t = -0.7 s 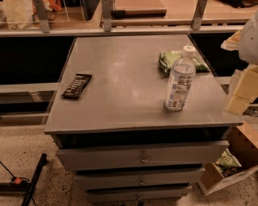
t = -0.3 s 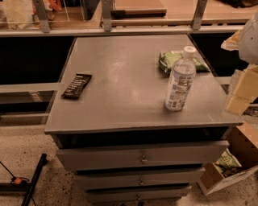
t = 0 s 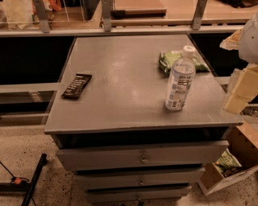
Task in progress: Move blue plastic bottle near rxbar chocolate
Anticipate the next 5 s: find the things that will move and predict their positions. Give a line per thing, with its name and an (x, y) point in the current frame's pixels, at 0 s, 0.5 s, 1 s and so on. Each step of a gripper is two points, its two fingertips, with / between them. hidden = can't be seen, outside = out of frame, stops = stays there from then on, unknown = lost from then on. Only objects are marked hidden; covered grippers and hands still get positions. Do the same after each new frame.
clear plastic water bottle with white cap: (181, 80) (181, 80) (181, 80) (181, 80) (181, 80) (180, 80) (178, 81) (175, 81) (166, 72) (157, 60) (142, 56)
robot gripper: (229, 111)/(221, 45) (220, 106)/(218, 43) (209, 102)/(211, 44) (198, 100)/(201, 47) (187, 94)/(191, 57) (178, 88)/(184, 65) (176, 88)/(182, 65) (172, 87)/(177, 65) (163, 78)/(168, 56) (154, 65)/(157, 44) (139, 61)/(142, 40)

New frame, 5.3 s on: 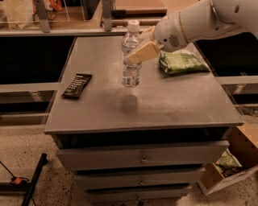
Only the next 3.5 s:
clear plastic water bottle with white cap: (131, 55) (118, 56) (104, 58) (95, 65) (92, 66) (92, 65) (92, 63) (92, 62)
robot gripper: (127, 60)/(131, 40) (114, 61)/(118, 41) (100, 62)/(104, 43) (91, 68)/(94, 49) (88, 70)/(91, 51) (87, 70)/(91, 50) (89, 72)/(95, 45) (91, 74)/(100, 42)

